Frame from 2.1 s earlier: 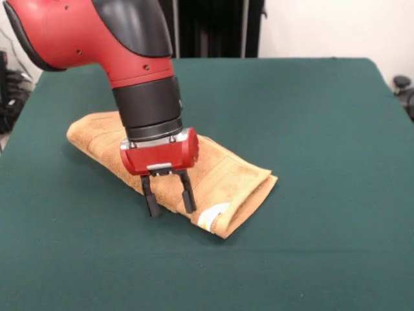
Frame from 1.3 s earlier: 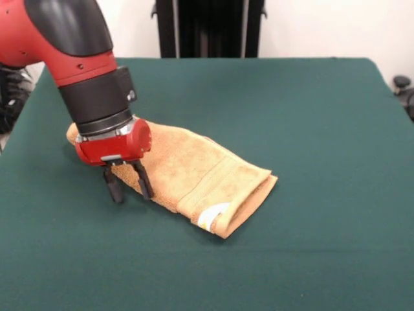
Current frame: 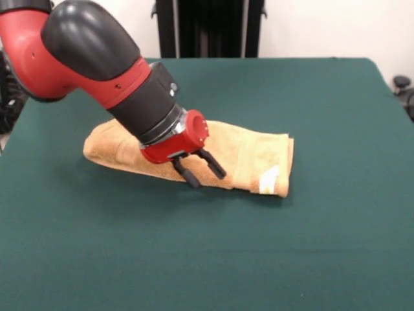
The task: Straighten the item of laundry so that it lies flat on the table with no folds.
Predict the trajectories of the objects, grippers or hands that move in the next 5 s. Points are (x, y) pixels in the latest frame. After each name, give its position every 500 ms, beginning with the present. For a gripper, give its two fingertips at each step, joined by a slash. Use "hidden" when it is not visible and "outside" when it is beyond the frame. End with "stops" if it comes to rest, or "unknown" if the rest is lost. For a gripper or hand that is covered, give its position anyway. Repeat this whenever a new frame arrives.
orange towel: (191, 155) (194, 151) (196, 145) (194, 136) (192, 133) (191, 132) (190, 131) (192, 131) (195, 148) stops
gripper: (218, 178)/(199, 184) (231, 175)/(212, 182) (240, 154)/(222, 161) (241, 113)/(223, 122) (235, 104)/(217, 113) (232, 106)/(214, 112) (225, 105)/(206, 110) (218, 101)/(200, 105) (219, 65)/(201, 69) (214, 53)/(196, 56) (155, 139)/(135, 138)

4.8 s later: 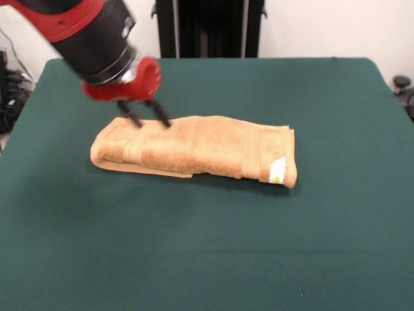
gripper: (171, 121)/(151, 121) (150, 150)/(130, 149) (184, 129)/(165, 131) (215, 123)/(197, 125) (225, 167)/(205, 168) (209, 213)/(187, 213) (208, 222)/(184, 222) (226, 180)/(206, 184) (230, 167)/(211, 171) (249, 201)/(227, 199) (280, 204)/(254, 201)

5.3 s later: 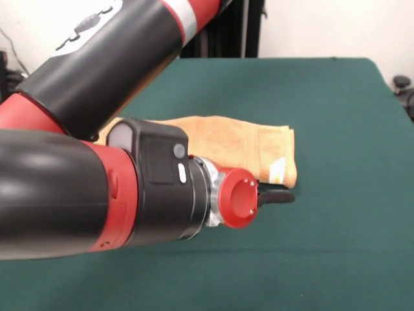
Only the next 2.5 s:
gripper: (288, 197)/(262, 195) (301, 141)/(275, 147) (313, 73)/(288, 89) outside/(324, 18) outside outside

